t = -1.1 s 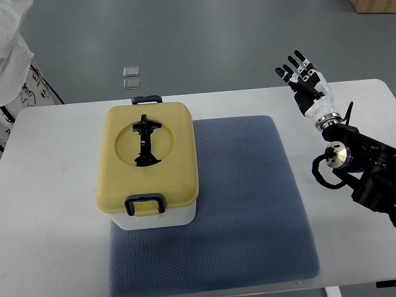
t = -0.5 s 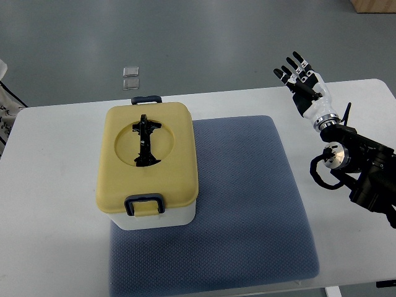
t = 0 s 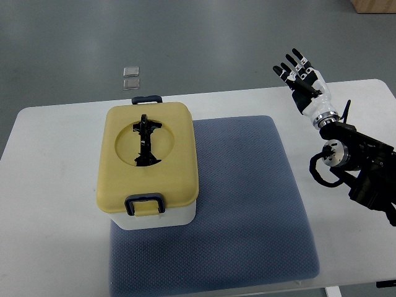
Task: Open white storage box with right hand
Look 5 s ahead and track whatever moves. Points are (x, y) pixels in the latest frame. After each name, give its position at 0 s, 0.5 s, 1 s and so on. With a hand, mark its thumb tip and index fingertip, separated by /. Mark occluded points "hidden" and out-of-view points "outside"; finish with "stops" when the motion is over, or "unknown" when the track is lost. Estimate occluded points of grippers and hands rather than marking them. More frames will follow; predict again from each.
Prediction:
yellow lid with black handle: (147, 155) (147, 155) (147, 155) (147, 155) (147, 155) (147, 155) (147, 155) (147, 155) (148, 153) (146, 141) (171, 121)
white and black robot hand: (274, 68)/(282, 64) (249, 59)/(253, 41) (224, 51)/(225, 17) (179, 104)/(130, 58) (156, 136)/(89, 117) (164, 141)/(107, 134) (159, 142)/(121, 142) (155, 140)/(132, 144) (153, 135)/(139, 143) (145, 121)/(127, 128) (179, 98)/(161, 103)

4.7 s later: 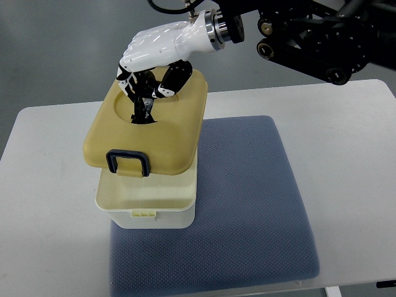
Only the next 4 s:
yellow lid with black handle: (147, 119) (188, 122) (228, 125) (268, 128) (258, 145) (255, 154) stops
white and black robot hand: (154, 95)/(135, 100) (197, 100)/(179, 105) (239, 106)/(223, 109) (281, 111)/(267, 113) (271, 131)/(253, 127) (269, 143)/(242, 122) (259, 134)/(238, 101) (258, 98)/(258, 75) (269, 70)/(279, 61)

